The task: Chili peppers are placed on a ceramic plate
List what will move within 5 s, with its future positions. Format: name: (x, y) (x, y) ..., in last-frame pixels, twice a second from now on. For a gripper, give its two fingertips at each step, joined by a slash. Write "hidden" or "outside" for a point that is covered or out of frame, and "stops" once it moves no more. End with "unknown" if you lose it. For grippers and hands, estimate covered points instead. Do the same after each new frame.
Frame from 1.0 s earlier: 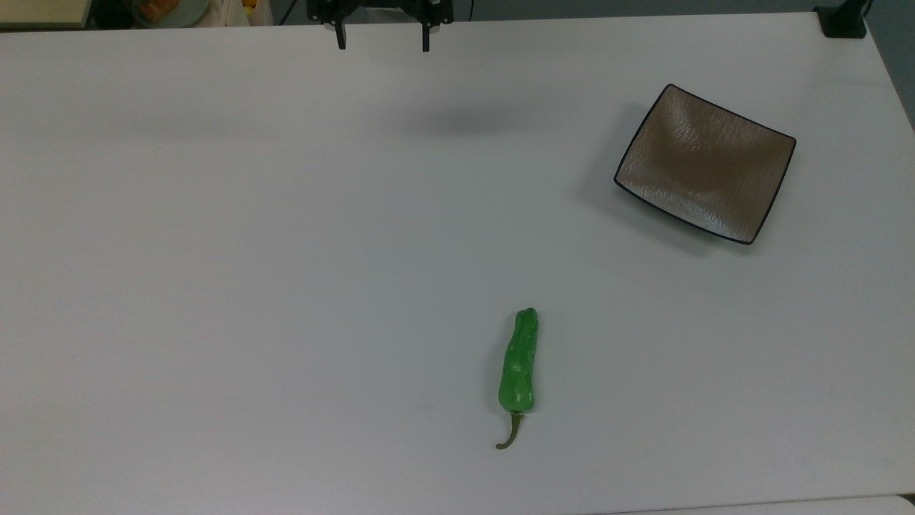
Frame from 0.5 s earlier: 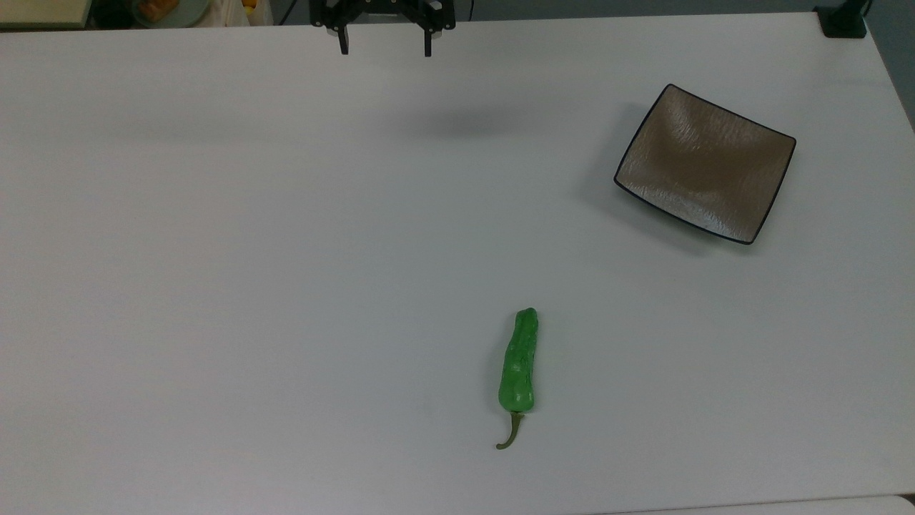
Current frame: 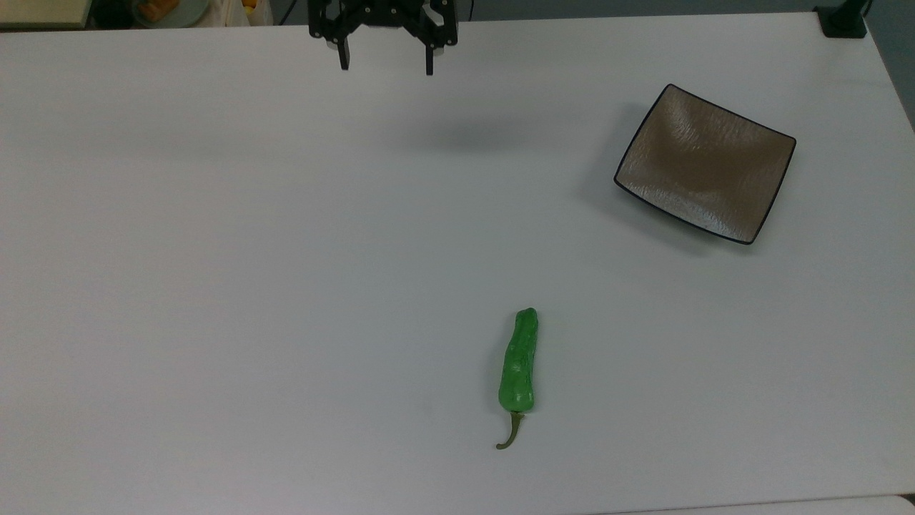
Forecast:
green chili pepper: (519, 370) (519, 370) (519, 370) (519, 370) (519, 370) (519, 370) (519, 370) (519, 370) (522, 373) (525, 368) (540, 333)
gripper: (350, 66)/(426, 71) (392, 130)/(467, 140) (443, 212)/(520, 223) (480, 275)/(555, 286) (495, 316)/(567, 326) (499, 330)/(567, 341) (499, 341)/(565, 353) (496, 346)/(560, 359) (513, 364)/(536, 369) (516, 363)/(540, 369) (522, 323)/(547, 329)

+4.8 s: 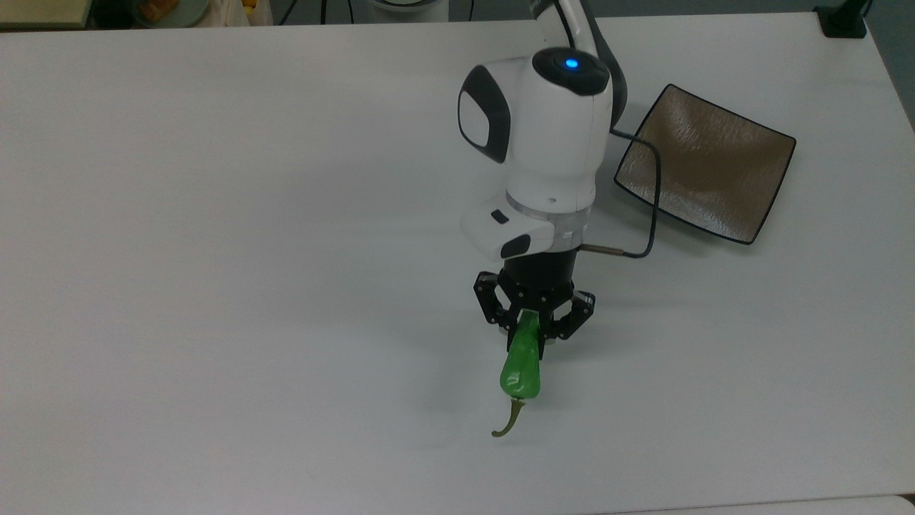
green chili pepper: (523, 358) (568, 295) (622, 230) (674, 184) (710, 155) (720, 165) stops
gripper: (512, 348)/(537, 354) (542, 290)/(567, 295) (617, 220)/(643, 223) (662, 179)/(688, 182) (699, 149)/(724, 150) (697, 136)/(748, 137) (669, 137)/(735, 138) (586, 122)/(643, 120) (487, 106)/(550, 102) (394, 81)/(465, 78) (353, 62)/(427, 59)

